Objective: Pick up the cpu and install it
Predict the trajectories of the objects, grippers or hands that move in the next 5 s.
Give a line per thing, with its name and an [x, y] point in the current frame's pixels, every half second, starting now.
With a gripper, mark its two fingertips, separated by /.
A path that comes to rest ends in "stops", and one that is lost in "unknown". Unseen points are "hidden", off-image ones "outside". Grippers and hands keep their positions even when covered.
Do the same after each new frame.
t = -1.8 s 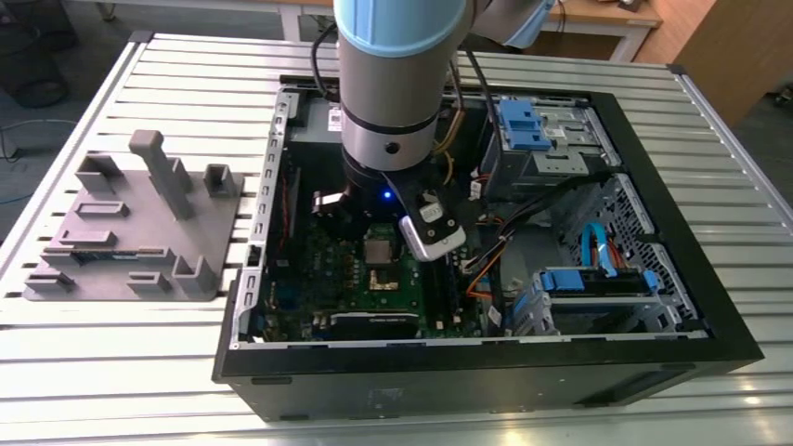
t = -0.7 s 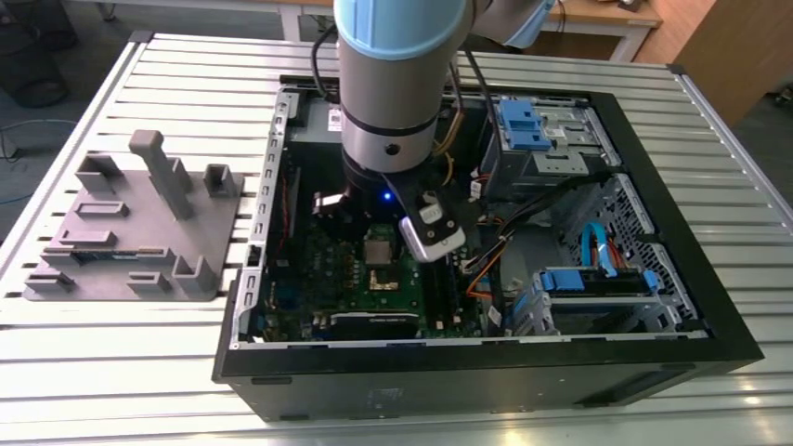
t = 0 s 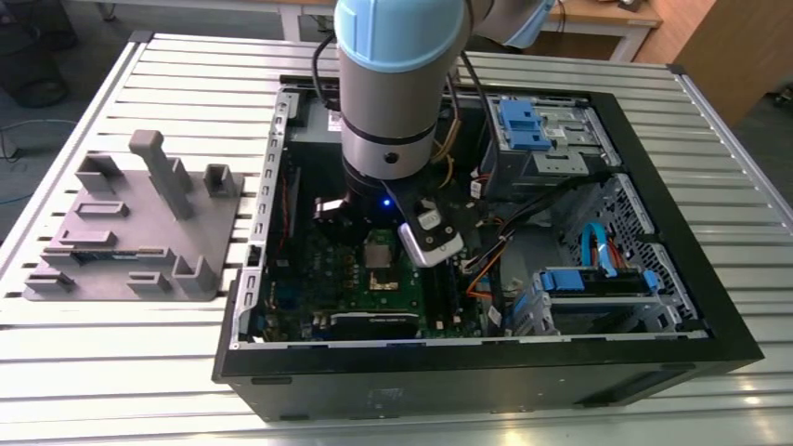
square silver CPU: [377, 256] [379, 259] [381, 261] [382, 262] [382, 263] [382, 265] [382, 267] [382, 270] stops
gripper: [395, 267]/[364, 267] [396, 269]/[365, 269] [398, 271]/[368, 272] [399, 273]/[369, 274] [399, 274]/[369, 274] [399, 276]/[369, 276] [399, 278]/[369, 279] stops

